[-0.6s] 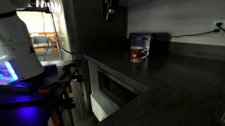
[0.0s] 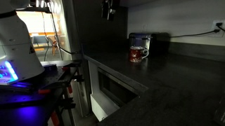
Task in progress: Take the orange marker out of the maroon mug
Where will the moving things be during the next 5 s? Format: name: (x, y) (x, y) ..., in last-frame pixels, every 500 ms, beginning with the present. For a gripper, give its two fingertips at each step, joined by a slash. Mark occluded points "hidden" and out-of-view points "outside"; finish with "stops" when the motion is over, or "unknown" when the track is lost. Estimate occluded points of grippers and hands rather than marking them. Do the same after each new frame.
orange marker: (137, 54) (137, 54) (137, 54) (137, 54) (137, 54) (137, 54) (138, 52) (138, 50) (138, 48) (143, 42) (148, 34)
gripper: (111, 21)/(105, 18) (124, 31)/(114, 30) (132, 39)/(120, 37) (138, 43)/(127, 40) (142, 47)/(133, 45) (142, 47)/(133, 45) (140, 49)/(132, 47) (137, 50)/(135, 49) (140, 46)/(137, 46) (141, 45)/(138, 45) (149, 30)/(146, 31)

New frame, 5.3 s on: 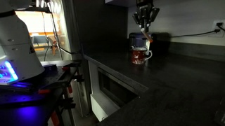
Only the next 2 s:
orange marker: (147, 36) (143, 50) (138, 61) (137, 66) (136, 70)
gripper: (147, 32)/(144, 32) (142, 48)/(139, 48) (136, 58)/(134, 58) (136, 66)/(131, 63) (136, 67)/(127, 62)

